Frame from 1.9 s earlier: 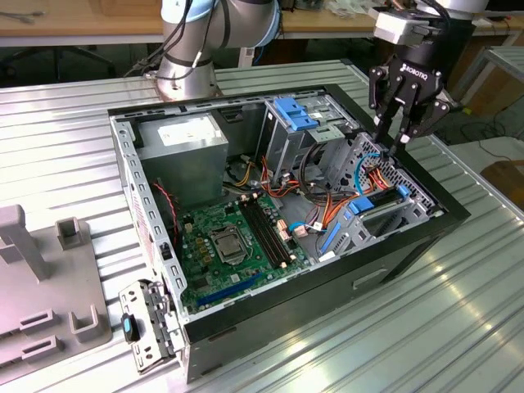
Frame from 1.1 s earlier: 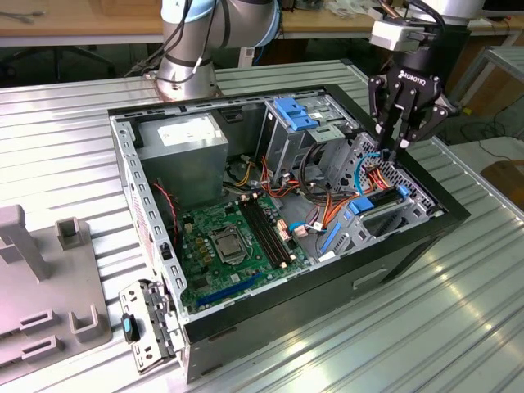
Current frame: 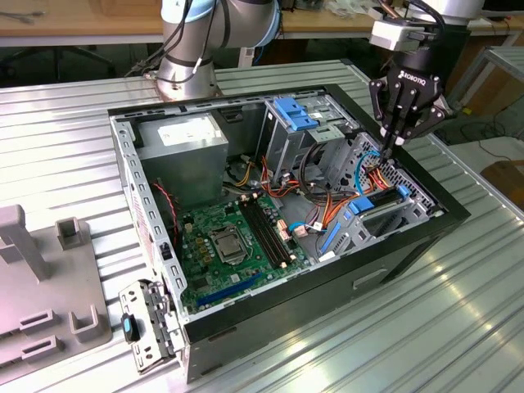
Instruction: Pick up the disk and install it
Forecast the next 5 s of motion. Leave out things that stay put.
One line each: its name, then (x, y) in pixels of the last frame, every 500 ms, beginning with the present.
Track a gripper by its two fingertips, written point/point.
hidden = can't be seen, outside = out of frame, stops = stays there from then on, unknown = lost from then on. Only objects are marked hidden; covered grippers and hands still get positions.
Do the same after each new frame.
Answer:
gripper: (389, 152)/(393, 154) (387, 151)/(395, 156) (383, 153)/(391, 157) (386, 155)/(389, 157) (391, 160)/(394, 162) (393, 166)/(397, 168) (393, 170)/(397, 173) (388, 173)/(391, 175) stops

